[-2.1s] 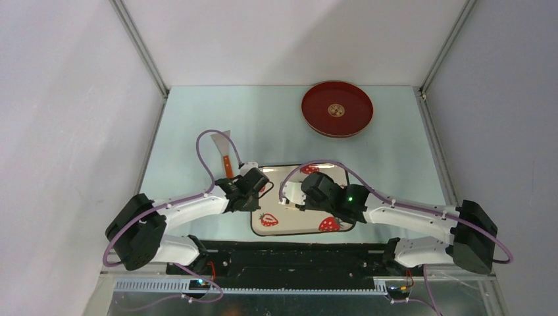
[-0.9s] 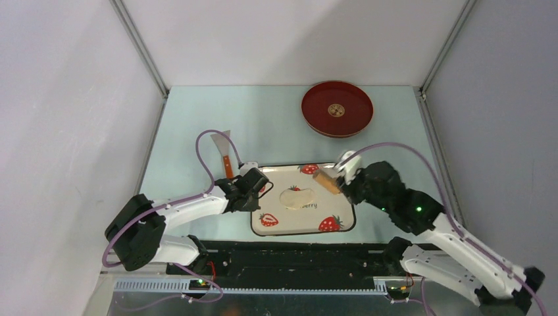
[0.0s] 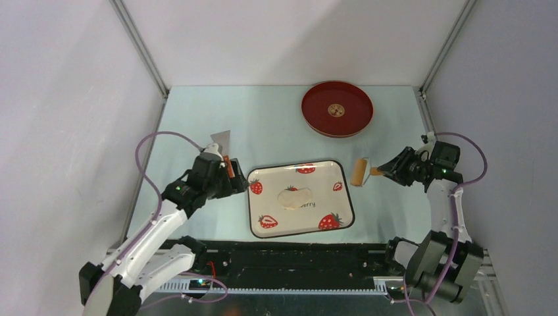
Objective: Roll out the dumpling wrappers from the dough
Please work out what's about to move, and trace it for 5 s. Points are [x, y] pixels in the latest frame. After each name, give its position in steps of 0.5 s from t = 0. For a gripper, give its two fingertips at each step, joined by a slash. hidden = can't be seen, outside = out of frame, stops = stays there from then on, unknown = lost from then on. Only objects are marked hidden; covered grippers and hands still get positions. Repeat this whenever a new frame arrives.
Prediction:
metal ring cutter: hidden [219, 190] [219, 190] [219, 190] [220, 194] [221, 198] [223, 203] stops
robot's left gripper: [226, 189]/[247, 183] [214, 187]/[233, 177] [203, 199]/[221, 189] [206, 194]/[218, 186] [205, 185]/[217, 177] [210, 187]/[217, 183] [217, 191]/[220, 189] [210, 182]/[219, 177] [204, 149]/[213, 144] [203, 133]/[211, 131] [206, 134]/[213, 132]
robot's right gripper: [379, 168]/[383, 172] [386, 171]/[401, 186] [395, 166]/[415, 181] [370, 163]/[391, 175] [344, 177]/[366, 184] [337, 184]/[359, 190] [337, 184]/[359, 190] [294, 194]/[311, 196] [233, 187]/[243, 190] [224, 195]/[233, 197] [221, 195]/[229, 197]

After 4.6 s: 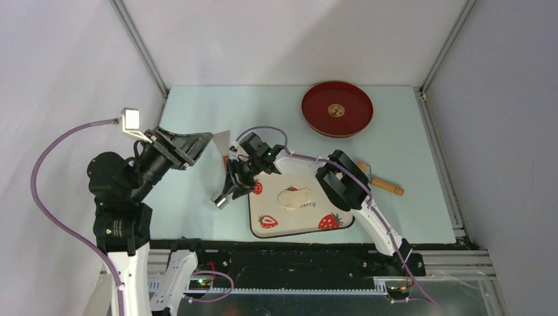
metal ring cutter: [221, 202] [223, 204] [225, 206] [225, 206] [225, 209] [254, 196] [292, 180] [293, 192] [290, 197] stops
robot's left gripper: [204, 133]/[212, 132] [206, 134]/[214, 133] [207, 135]/[215, 133] [207, 135]/[215, 133] [207, 135]/[215, 133] [209, 140]/[218, 137] [218, 164]/[228, 158] [229, 188]/[242, 181] [225, 188]/[238, 180] [217, 184]/[230, 175] [218, 185]/[230, 177]
robot's right gripper: [223, 196]/[232, 198] [221, 194]/[227, 196] [221, 197]/[224, 198] [222, 200]/[224, 200] [223, 203]/[223, 203] [234, 188]/[234, 188] [288, 165]/[288, 165] [296, 189]/[296, 189] [289, 196]/[289, 196] [288, 198]/[288, 198] [284, 196]/[284, 196]

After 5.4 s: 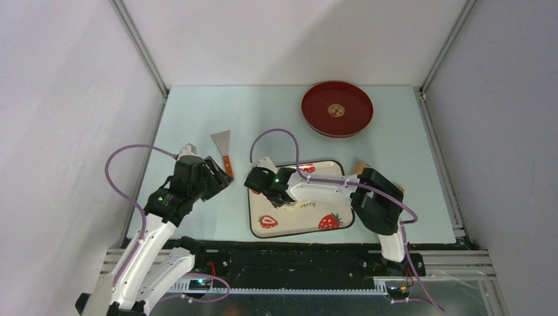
robot's left gripper: [218, 186]/[230, 177] [218, 186]/[230, 177] [235, 188]/[247, 182] [272, 190]/[281, 187] [279, 191]/[285, 190] [281, 193]/[284, 192] [283, 194]/[283, 194] stops
robot's right gripper: [284, 197]/[284, 197] [277, 201]/[291, 192] [287, 184]/[303, 181] [304, 186]/[310, 188] [297, 190]/[300, 191] [296, 192]/[298, 193] [296, 193]/[296, 193] stops

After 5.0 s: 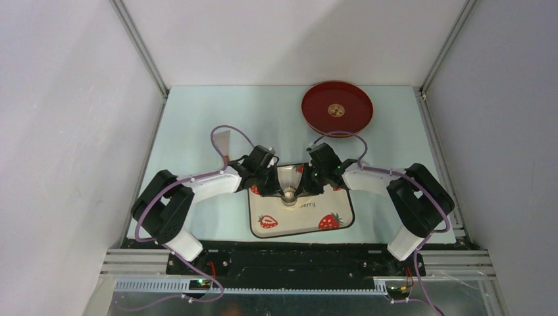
robot's left gripper: [284, 197]/[284, 197] [284, 197]/[284, 197] [284, 197]/[284, 197] [284, 197]/[284, 197] [284, 196]/[284, 196] [280, 201]/[285, 200] [272, 193]/[285, 191] [264, 195]/[267, 194] [272, 195]/[272, 195] stops
robot's right gripper: [296, 197]/[296, 197] [296, 197]/[296, 197] [297, 199]/[297, 199] [297, 198]/[297, 198] [295, 198]/[297, 198] [296, 203]/[307, 206] [297, 196]/[315, 201] [307, 185]/[320, 189] [305, 185]/[309, 186] [302, 189]/[303, 189] [302, 192]/[303, 193]

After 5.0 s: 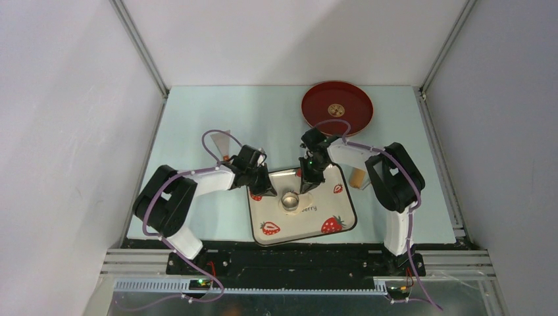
robot's right gripper: [302, 192]/[303, 192] [303, 195]/[304, 195] [305, 199]/[306, 199] [309, 193]/[321, 195] [309, 203]/[315, 206] [305, 200]/[310, 202] [300, 186]/[305, 189] [310, 197]/[315, 199] [307, 200]/[310, 202] stops

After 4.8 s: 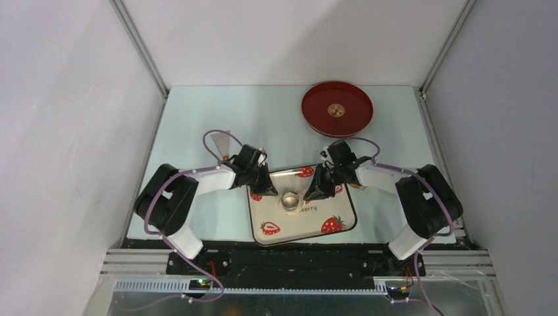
flat pale dough: [294, 203] [295, 203] [295, 203] [295, 203] [295, 203] [294, 204] [293, 206] [292, 206] [290, 207] [286, 206] [280, 200]
robot's left gripper: [276, 194]/[276, 194] [276, 194]/[276, 194] [276, 194]/[276, 194] [277, 194]/[277, 194] [277, 194]/[277, 194] [277, 194]/[277, 194] [277, 194]/[277, 194] [277, 194]/[277, 194] [262, 192]/[272, 189] [244, 162]/[261, 158] [226, 158]/[244, 155]
robot's right gripper: [305, 198]/[305, 198] [309, 197]/[319, 201] [305, 191]/[312, 195] [301, 197]/[306, 199] [301, 201]/[304, 202] [303, 205]/[306, 206] [305, 215]/[308, 216] [300, 217]/[304, 218] [295, 219]/[299, 219] [280, 215]/[283, 215] [265, 204]/[268, 204]

